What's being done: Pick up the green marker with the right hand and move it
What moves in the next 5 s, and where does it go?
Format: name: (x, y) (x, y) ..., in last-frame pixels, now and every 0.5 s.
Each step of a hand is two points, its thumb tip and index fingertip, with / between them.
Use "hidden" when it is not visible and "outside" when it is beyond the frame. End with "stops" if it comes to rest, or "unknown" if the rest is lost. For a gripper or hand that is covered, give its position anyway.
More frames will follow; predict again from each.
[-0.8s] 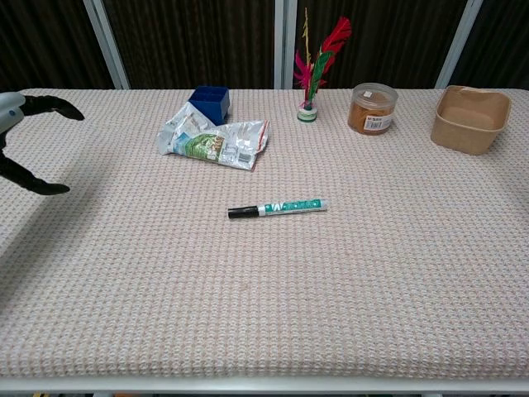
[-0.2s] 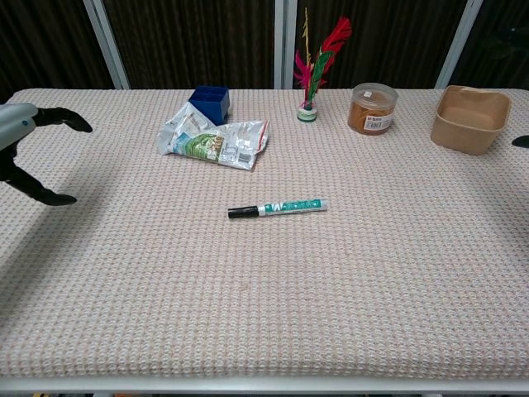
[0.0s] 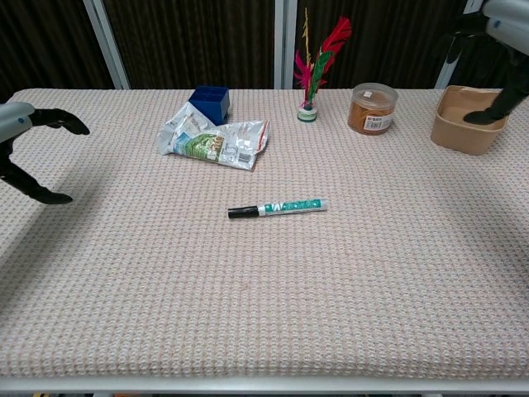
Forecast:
green and white marker: (287, 208) (287, 208) (287, 208) (287, 208) (287, 208) (287, 208) (287, 209) (295, 176) (312, 120) (300, 106) (274, 116)
black marker cap: (243, 213) (243, 213) (243, 213) (243, 213) (243, 213) (243, 213) (244, 216) (252, 181) (270, 124) (259, 109) (232, 117)
left robot hand: (72, 200)/(88, 133) (78, 170)/(92, 100) (74, 157)/(86, 87) (71, 163)/(84, 94) (73, 170)/(88, 102) (75, 171)/(90, 103) (77, 173)/(91, 106) (81, 173)/(96, 106) (127, 155)/(138, 98) (183, 128)/(183, 89) (210, 125)/(205, 95)
right robot hand: (465, 119)/(435, 55) (346, 166)/(328, 144) (325, 198)/(309, 183) (321, 211)/(304, 196) (321, 212)/(305, 196) (319, 214)/(304, 198) (317, 213)/(303, 200) (326, 182)/(312, 168) (344, 130)/(332, 113) (330, 116)/(318, 99) (303, 125)/(291, 109)

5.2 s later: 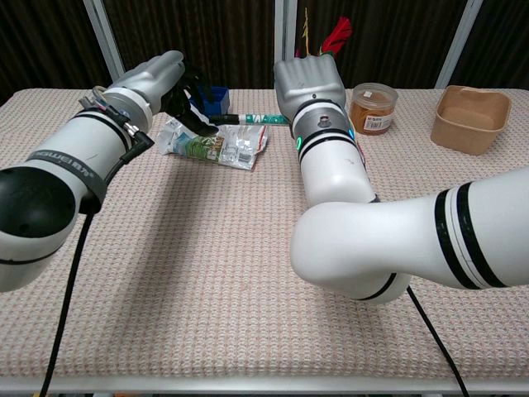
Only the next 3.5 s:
green and white marker: (266, 119) (266, 119) (267, 120) (279, 121) (348, 112) (416, 154) (412, 181) (409, 179)
black marker cap: (224, 119) (224, 119) (224, 121) (213, 123) (162, 119) (138, 171) (147, 204) (154, 211)
left robot hand: (217, 131)/(212, 101) (225, 128)/(221, 109) (228, 129)/(224, 115) (219, 129)/(213, 116) (176, 124)/(164, 114) (153, 175)/(139, 165) (159, 206)/(151, 196) (133, 189)/(133, 155)
right robot hand: (295, 128)/(283, 112) (295, 128)/(283, 112) (295, 129)/(283, 113) (309, 131)/(298, 114) (380, 127)/(371, 107) (446, 170)/(436, 150) (442, 196)/(432, 177) (444, 196)/(428, 130)

